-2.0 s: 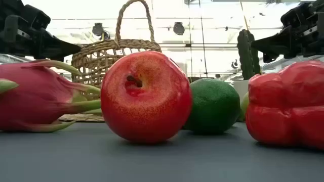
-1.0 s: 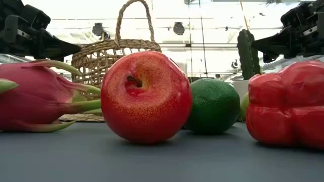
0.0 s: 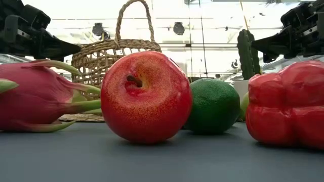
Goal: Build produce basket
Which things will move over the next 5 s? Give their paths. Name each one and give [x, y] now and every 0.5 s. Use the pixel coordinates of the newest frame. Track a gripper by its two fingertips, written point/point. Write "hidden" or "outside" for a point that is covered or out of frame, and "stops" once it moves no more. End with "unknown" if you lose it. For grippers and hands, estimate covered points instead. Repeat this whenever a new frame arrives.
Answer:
robot's left gripper: [81, 50]/[80, 49] [81, 50]/[80, 49] [81, 50]/[80, 49] [81, 50]/[80, 49] [81, 50]/[80, 49] [81, 50]/[80, 49] [81, 50]/[80, 49] [81, 50]/[80, 49] [81, 45]/[80, 44] outside outside
robot's right gripper: [251, 51]/[251, 51] [251, 51]/[251, 51] [251, 51]/[251, 51] [251, 51]/[251, 51] [250, 50]/[250, 50] [249, 38]/[249, 38] outside outside outside outside outside

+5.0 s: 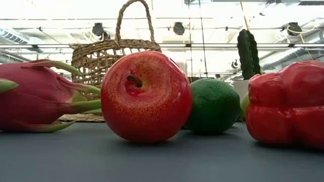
robot's right gripper: outside outside [231, 0]/[231, 1] [255, 10]/[253, 17] [302, 24]/[289, 39] [322, 56]/[286, 68] outside/[290, 81] outside/[296, 95] outside/[301, 109] outside/[300, 109] outside/[298, 100]

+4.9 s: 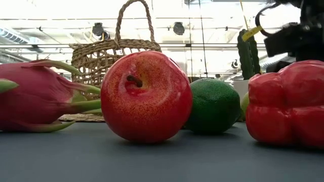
small red pomegranate: hidden [270, 41] [245, 27] [225, 17] [220, 10] [216, 5] [216, 5] [216, 4] [215, 3] [214, 2] [212, 1]
robot's right gripper: outside/[301, 106] [276, 33]/[257, 56] [241, 20]/[230, 38] [221, 27]/[216, 27] [214, 20]/[206, 8] [213, 21]/outside [213, 21]/outside [213, 21]/outside [212, 17]/[204, 4] [209, 9]/[207, 10] outside/[205, 6]

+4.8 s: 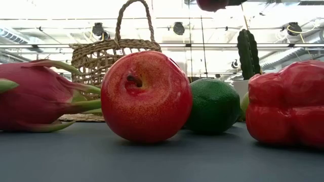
small red pomegranate: [213, 1] [210, 1] [208, 1] [205, 2] [201, 5] [200, 4] [198, 3] [196, 2] [196, 1] hidden hidden
robot's left gripper: outside outside outside outside outside/[191, 2] outside/[199, 6] outside/[202, 14] outside/[201, 15] outside/[201, 11] outside/[199, 4] outside
robot's right gripper: outside/[205, 6] outside/[204, 9] outside/[204, 13] outside/[192, 5] outside/[192, 21] outside/[192, 21] outside/[186, 19] outside/[185, 18] outside/[185, 19] outside/[192, 16] outside

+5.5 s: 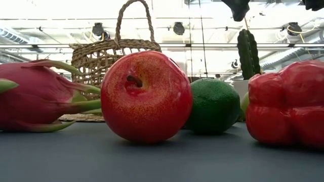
small red pomegranate: hidden hidden hidden [117, 48] [116, 60] hidden hidden hidden hidden hidden hidden
robot's left gripper: outside outside [117, 33]/[124, 33] [116, 57]/[124, 58] [115, 70]/[123, 71] [110, 72]/[119, 73] [107, 71]/[118, 73] [116, 51]/[125, 49] [119, 18]/[126, 7] stops
robot's right gripper: outside outside outside outside outside/[210, 1] outside/[210, 1] outside/[209, 1] outside/[209, 11] [212, 0]/[208, 27] outside/[195, 14] outside/[155, 18]

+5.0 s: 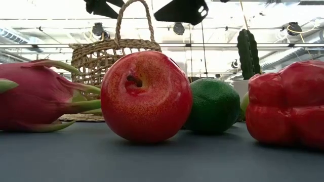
red apple: [146, 97] [146, 97] [146, 97] [146, 97] [149, 96] [140, 95] [129, 95] [121, 94] [123, 94] [143, 95] [146, 93]
red bell pepper: [293, 104] [293, 104] [293, 104] [293, 104] [293, 104] [293, 104] [293, 104] [293, 104] [293, 104] [291, 104] [285, 105]
robot's left gripper: [121, 19]/[127, 8] [121, 16]/[126, 4] [121, 17]/[126, 5] [121, 17]/[125, 6] [121, 17]/[125, 6] [120, 20]/[126, 7] [129, 19]/[135, 2] [133, 12]/outside [133, 11]/outside [132, 11]/outside [131, 11]/outside
robot's right gripper: outside/[155, 18] outside/[127, 13] [169, 24]/[130, 37] [187, 42]/[141, 58] [196, 13]/[154, 62] [191, 24]/[151, 52] [188, 37]/[150, 54] [151, 27]/[122, 53] outside/[121, 41] [205, 73]/[145, 58] [196, 112]/[128, 66]

